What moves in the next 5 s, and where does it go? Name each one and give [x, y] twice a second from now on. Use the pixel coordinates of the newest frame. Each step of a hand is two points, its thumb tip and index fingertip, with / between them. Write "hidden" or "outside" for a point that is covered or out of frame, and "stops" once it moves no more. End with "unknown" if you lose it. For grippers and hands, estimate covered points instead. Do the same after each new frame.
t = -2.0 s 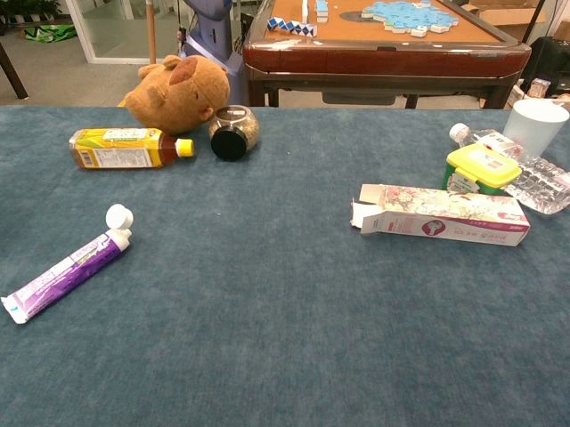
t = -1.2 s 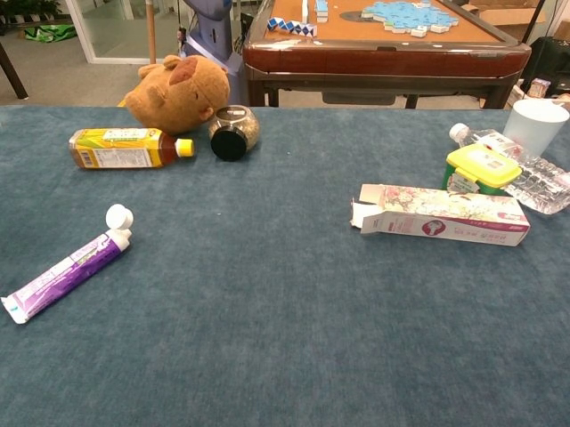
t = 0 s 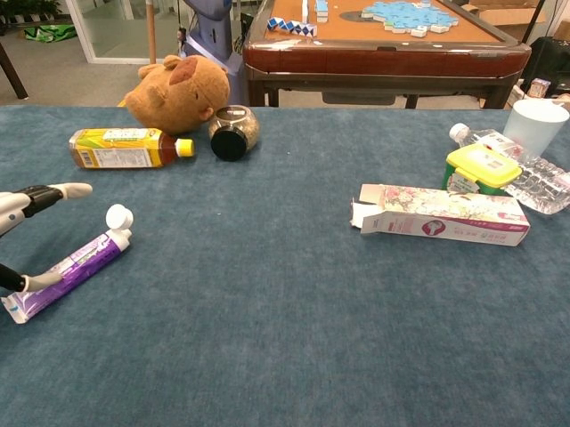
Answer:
purple toothpaste tube with white flip cap: [70, 272] [71, 270] [73, 249] [73, 246] [73, 246] [73, 245] [77, 236] [101, 198] [144, 161] [169, 150] [192, 152]
left robot hand: [61, 277]/[91, 189] [72, 278]/[99, 194] [57, 253]/[81, 171] [54, 257]/[82, 184] [67, 261]/[87, 217] [69, 259]/[82, 228] [75, 244]/[79, 224] [96, 207]/[100, 184] [140, 171]/[143, 145] [164, 159]/[170, 134] [185, 163]/[191, 138]
right robot hand: outside outside outside outside outside outside outside outside outside [371, 100]/[322, 24] [315, 130]/[267, 63]

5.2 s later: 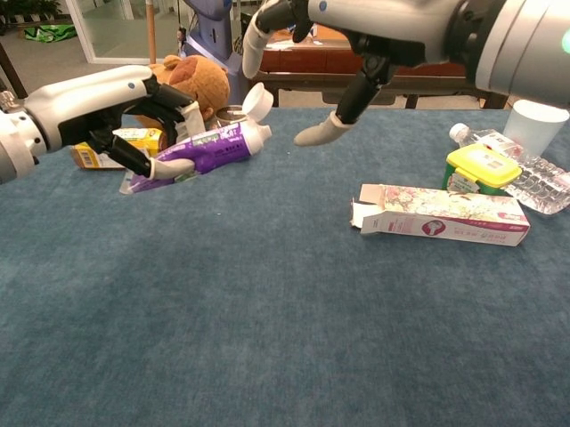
purple toothpaste tube with white flip cap: [199, 153] [197, 154] [194, 146] [189, 138] [191, 122] [204, 115] [207, 109] [207, 109] [202, 105] [196, 94] [194, 89]
left robot hand: [192, 165]/[199, 139] [191, 162]/[196, 137] [185, 154]/[191, 130] [178, 147]/[183, 122] [176, 134]/[181, 107] [190, 128]/[193, 100] [195, 123]/[197, 94] [196, 123]/[198, 95] [192, 118]/[192, 90] [187, 106]/[186, 79] [185, 103]/[183, 76]
right robot hand: [296, 141]/[249, 76] [303, 161]/[260, 101] [317, 174]/[277, 118] [304, 166]/[268, 105] [285, 95]/[274, 0] [211, 4]/[227, 0] [193, 1]/[204, 5] [198, 0]/[193, 11] [201, 0]/[190, 7] [205, 0]/[194, 0] [206, 0]/[194, 0]

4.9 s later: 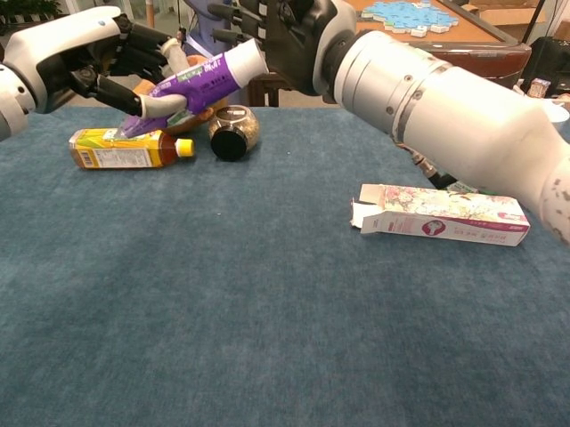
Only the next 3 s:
purple toothpaste tube with white flip cap: [193, 89] [192, 93] [188, 93] [175, 125] [156, 182] [154, 219] [159, 222]
left robot hand: [185, 101]/[183, 75] [185, 107]/[182, 78] [182, 107]/[177, 77] [170, 136]/[169, 109] [153, 188]/[160, 167] [135, 205]/[166, 173] [59, 182]/[93, 136]
right robot hand: [207, 0]/[195, 0] [200, 0]/[187, 0] [193, 0]/[179, 0] [236, 0]/[222, 0] [310, 0]/[298, 0] [416, 0]/[382, 4] [507, 112]/[475, 36]

